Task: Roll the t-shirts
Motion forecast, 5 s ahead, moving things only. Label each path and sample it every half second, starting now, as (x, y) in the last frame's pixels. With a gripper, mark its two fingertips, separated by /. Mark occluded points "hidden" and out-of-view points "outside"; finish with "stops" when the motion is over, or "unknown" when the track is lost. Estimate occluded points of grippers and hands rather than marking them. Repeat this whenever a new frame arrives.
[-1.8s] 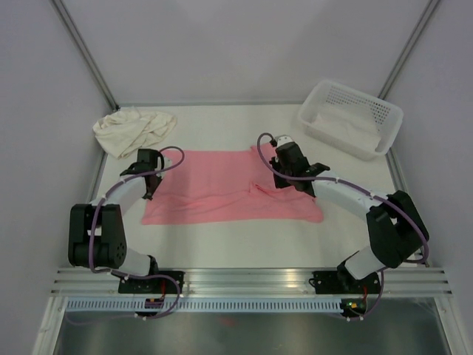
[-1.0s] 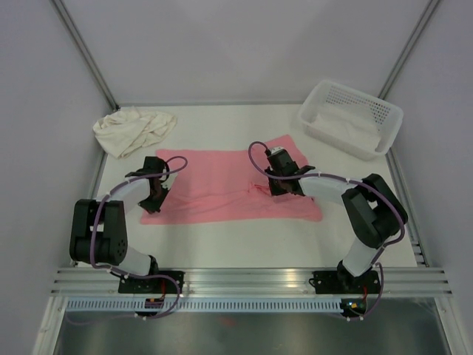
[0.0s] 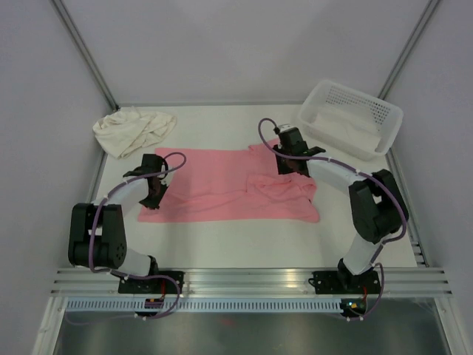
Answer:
robot's left gripper: (149, 206)/(151, 207) (199, 181)/(203, 186) (243, 171)/(249, 176) (251, 174)/(256, 179) (252, 178)/(252, 178) (249, 181)/(249, 181) (246, 179)/(246, 179) (232, 167)/(248, 177) (185, 190)/(196, 203) (146, 212)/(159, 222) (145, 206)/(158, 220)
robot's right gripper: (279, 169)/(282, 168) (300, 181)/(300, 181) (292, 181)/(292, 181) (292, 186)/(292, 186) (288, 187)/(288, 187) (279, 179)/(279, 179) (284, 179)/(284, 179) (297, 181)/(303, 182) (314, 205)/(315, 205) (311, 217)/(312, 217) (311, 208)/(319, 212)

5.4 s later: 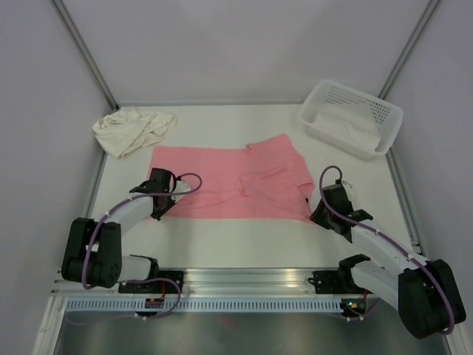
pink t-shirt: (231, 181) (230, 184) (229, 192) (227, 198) stops
robot's left gripper: (154, 212)/(155, 213) (147, 214)/(147, 214) (147, 226)/(147, 226) (137, 213)/(149, 232) (146, 178)/(159, 184) (136, 160)/(151, 162) (142, 162)/(153, 163) (146, 162)/(156, 162) (143, 157)/(156, 157) (149, 161)/(151, 161) (151, 164)/(151, 164)
robot's right gripper: (311, 217)/(315, 219) (315, 218)/(315, 218) (317, 223)/(317, 223) (312, 215)/(325, 223) (297, 159)/(300, 160) (271, 136)/(282, 137) (275, 142)/(281, 142) (278, 144)/(278, 144) (279, 150)/(279, 150) (280, 149)/(280, 149) (285, 155)/(285, 155)

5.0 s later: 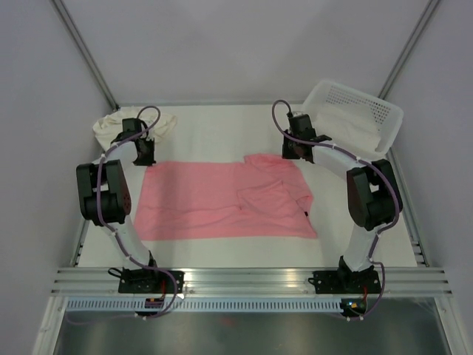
pink t-shirt: (226, 199) (225, 204) (225, 208) stops
robot's left gripper: (151, 164)/(151, 164) (147, 176)/(147, 176) (144, 184)/(144, 184) (140, 191)/(140, 191) (139, 191)/(139, 191) (139, 197)/(139, 197) (136, 197)/(140, 198) (129, 188)/(142, 194) (131, 194)/(144, 199) stops
robot's right gripper: (284, 155)/(284, 155) (294, 170)/(294, 170) (299, 178)/(299, 178) (301, 191)/(301, 191) (302, 202)/(302, 202) (302, 208)/(302, 208) (302, 209)/(306, 210) (296, 183)/(303, 183) (256, 181)/(265, 179) (258, 184)/(259, 184) (258, 185)/(260, 184)

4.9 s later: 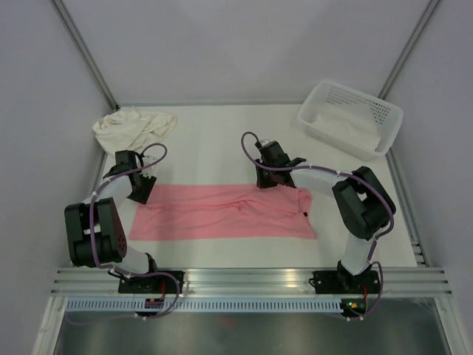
pink t-shirt: (224, 211) (224, 211) (224, 211) (224, 211) (224, 211) (224, 211) (224, 211) (224, 207) (224, 206) (222, 204) (212, 189)
robot's right gripper: (258, 185)/(260, 184) (260, 184)/(261, 184) (262, 185)/(262, 185) (258, 206)/(258, 206) (247, 217)/(247, 217) (243, 221)/(254, 219) (275, 200)/(275, 200) (287, 204)/(287, 204) (300, 200)/(300, 200) (294, 208)/(294, 208) (285, 158)/(285, 158)

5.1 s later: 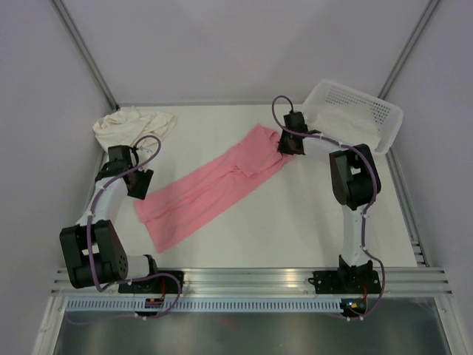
pink t-shirt: (211, 186) (209, 181) (210, 181) (215, 182) (225, 183) (224, 182) (224, 182) (224, 182) (224, 182) (225, 182) (231, 181)
robot's left gripper: (126, 190)/(142, 195) (133, 191)/(147, 196) (143, 197)/(149, 199) (159, 203)/(165, 207) (164, 218)/(174, 227) (161, 221)/(171, 230) (152, 218)/(164, 228) (154, 218)/(166, 227) stops
robot's right gripper: (282, 151)/(282, 151) (275, 135)/(275, 135) (279, 143)/(283, 144) (273, 141)/(273, 141) (262, 123)/(263, 123) (255, 124)/(269, 126) (260, 175)/(274, 175) (231, 246)/(241, 237) (221, 260)/(226, 245) (223, 254)/(225, 246) (247, 248)/(247, 248)

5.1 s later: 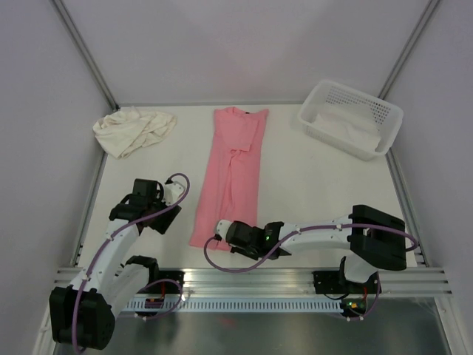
pink t-shirt: (232, 181) (233, 180) (233, 180) (233, 180) (233, 180) (233, 180) (233, 180) (233, 180) (234, 178) (235, 174) (235, 172)
robot's left gripper: (156, 216)/(168, 225) (160, 213)/(172, 222) (159, 216)/(170, 229) (179, 219)/(182, 239) (196, 228)/(192, 248) (200, 242)/(192, 258) (200, 236)/(194, 249) (198, 240)/(198, 240) (204, 230)/(204, 230) (204, 219)/(204, 219) (203, 213)/(203, 213)
robot's right gripper: (248, 248)/(248, 248) (251, 247)/(253, 243) (239, 244)/(241, 232) (244, 235)/(244, 224) (249, 243)/(246, 234) (256, 256)/(251, 245) (253, 256)/(248, 246) (254, 250)/(254, 250) (254, 232)/(254, 232) (255, 219)/(255, 219) (255, 213)/(255, 213)

